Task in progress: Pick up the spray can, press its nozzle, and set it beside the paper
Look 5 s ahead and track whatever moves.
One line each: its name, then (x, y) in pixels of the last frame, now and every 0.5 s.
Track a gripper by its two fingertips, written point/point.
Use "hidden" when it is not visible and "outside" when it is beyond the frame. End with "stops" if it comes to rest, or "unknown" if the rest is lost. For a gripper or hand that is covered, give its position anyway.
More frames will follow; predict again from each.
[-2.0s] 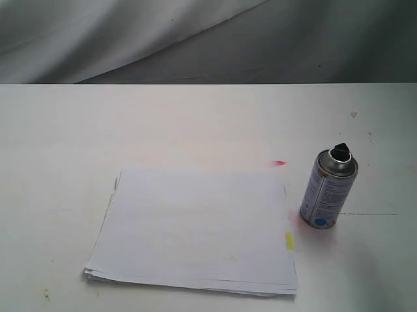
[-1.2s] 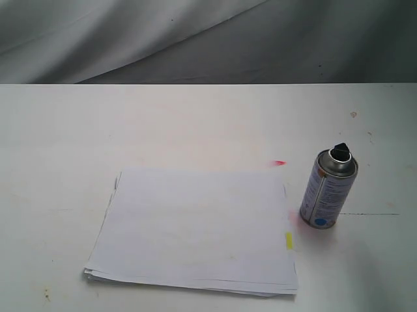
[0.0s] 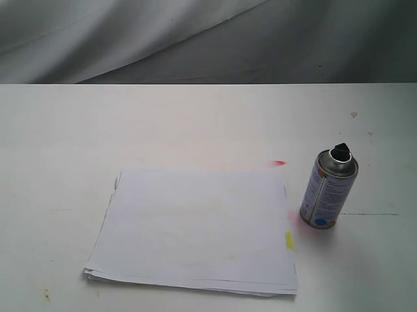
black robot gripper: outside outside outside outside (416, 174)/(416, 172) (415, 187)/(416, 185) (414, 191)/(416, 188) (416, 172)/(416, 171) (406, 124)/(416, 125) (364, 129)/(416, 127) (363, 157)/(416, 161)

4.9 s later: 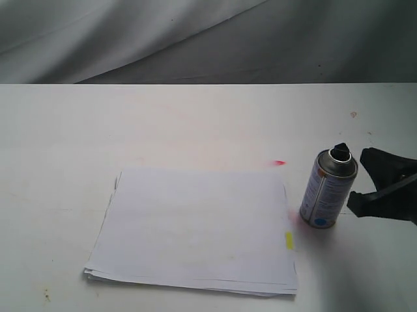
black robot gripper: (364, 151)/(416, 156) (360, 179)/(410, 180) (357, 207)/(403, 204) (356, 218)/(400, 213) (357, 217)/(401, 213) (344, 219)/(390, 211) (329, 213)/(383, 204) (321, 215)/(379, 205) (316, 219)/(374, 208) (313, 218)/(370, 206) (310, 217)/(365, 204)

